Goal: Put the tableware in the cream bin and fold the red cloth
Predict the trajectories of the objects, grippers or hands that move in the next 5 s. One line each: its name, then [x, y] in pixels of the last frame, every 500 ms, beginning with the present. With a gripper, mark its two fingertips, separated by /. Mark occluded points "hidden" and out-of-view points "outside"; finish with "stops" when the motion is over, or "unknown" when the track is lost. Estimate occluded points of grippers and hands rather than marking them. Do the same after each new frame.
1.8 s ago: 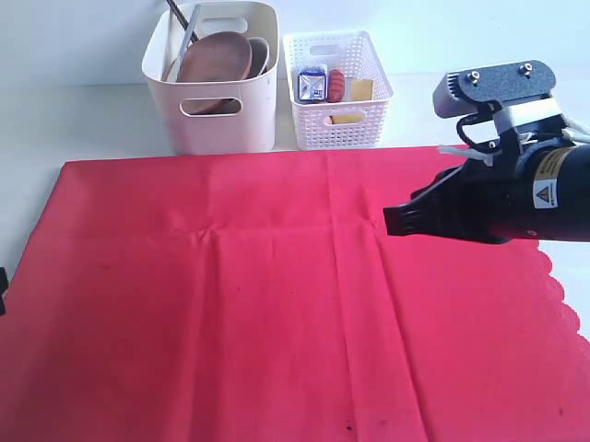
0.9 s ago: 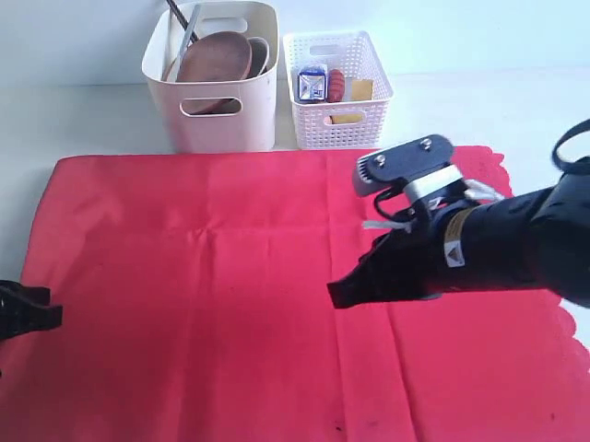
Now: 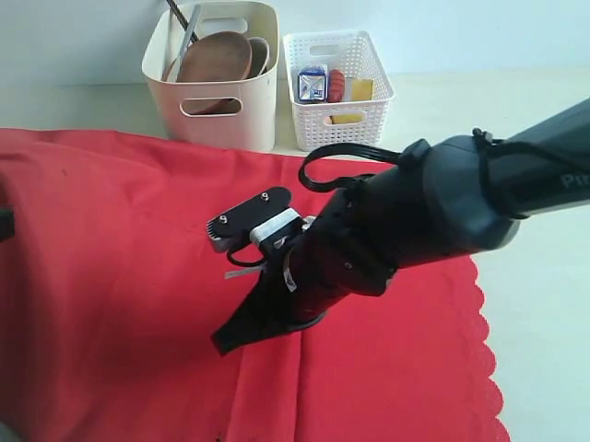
red cloth: [235, 293] [259, 303] [319, 311] [352, 314] stops
robot's left gripper: [90, 121]/[93, 122] [185, 139]/[188, 141] [472, 270]/[474, 273] [432, 238]/[484, 338] [324, 251]/[325, 252] [335, 298]/[335, 299] [427, 174]/[428, 175] [363, 190]/[363, 191] [350, 191]/[350, 192] [252, 164]/[252, 165] [126, 174]/[126, 175]
robot's right gripper: [270, 318]/[270, 317] [309, 213]/[309, 213] [536, 159]/[536, 158] [516, 168]/[517, 168] [472, 176]/[473, 176] [413, 233]/[413, 233] [554, 186]/[555, 186] [531, 185]/[532, 184] [443, 179]/[444, 178] [375, 240]/[375, 240] [352, 245]/[352, 245]

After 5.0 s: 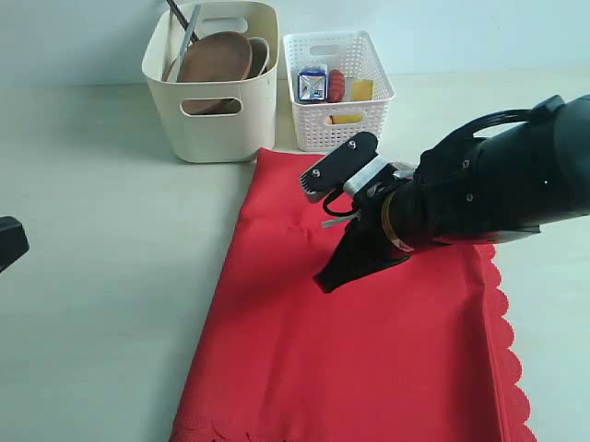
red cloth: [352, 312] [354, 312] [425, 308] [452, 304] [452, 304] [452, 304] [452, 304] [452, 304] [503, 285] [509, 283] [512, 268]
robot's left gripper: [126, 174]/[126, 175] [117, 188]/[118, 189] stops
robot's right gripper: [352, 245]/[352, 245] [377, 272]/[378, 271] [449, 266]/[449, 266] [372, 202]/[372, 202] [359, 248]/[359, 248] [395, 252]/[395, 251] [458, 232]/[458, 232] [431, 254]/[432, 254] [523, 253]/[523, 253] [554, 198]/[555, 198] [531, 253]/[532, 253]

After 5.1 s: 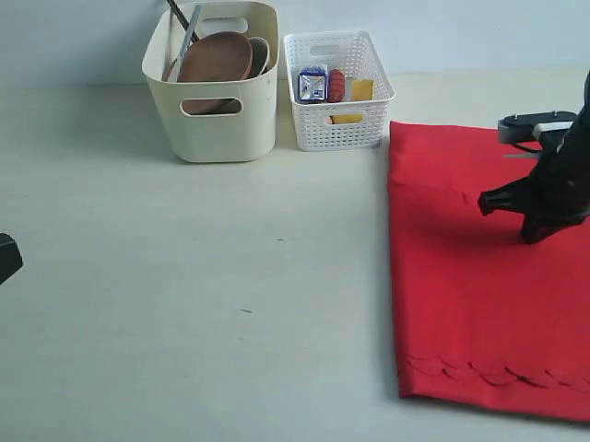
red cloth: [512, 265] [502, 205] [500, 189] [490, 166] [487, 157] stops
robot's left gripper: [117, 188]/[118, 189] [117, 188]/[118, 189] [117, 188]/[118, 189] [117, 188]/[118, 189] [117, 188]/[118, 189] [117, 188]/[118, 189] [90, 167]/[91, 167] outside outside outside outside
robot's right gripper: [529, 247]/[530, 247] [501, 161]/[501, 161] [512, 155]/[513, 155] [483, 150]/[483, 150] [521, 76]/[521, 76] [560, 103]/[561, 103] [558, 139]/[558, 139] stops

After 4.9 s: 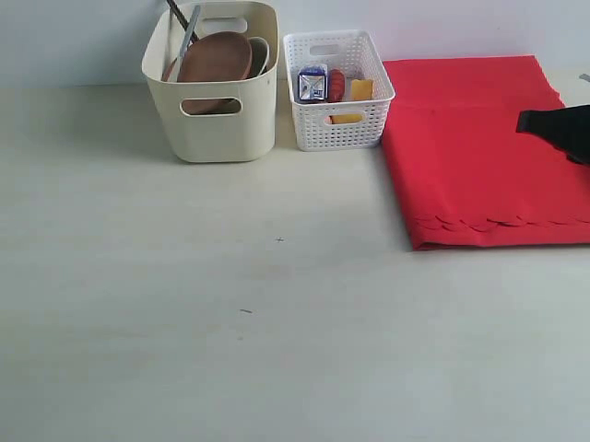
robot's right gripper: [557, 141]/[558, 141] [557, 141]/[558, 141] [557, 141]/[558, 141] [558, 136]/[559, 136] [554, 140]/[555, 140] outside outside outside outside stops

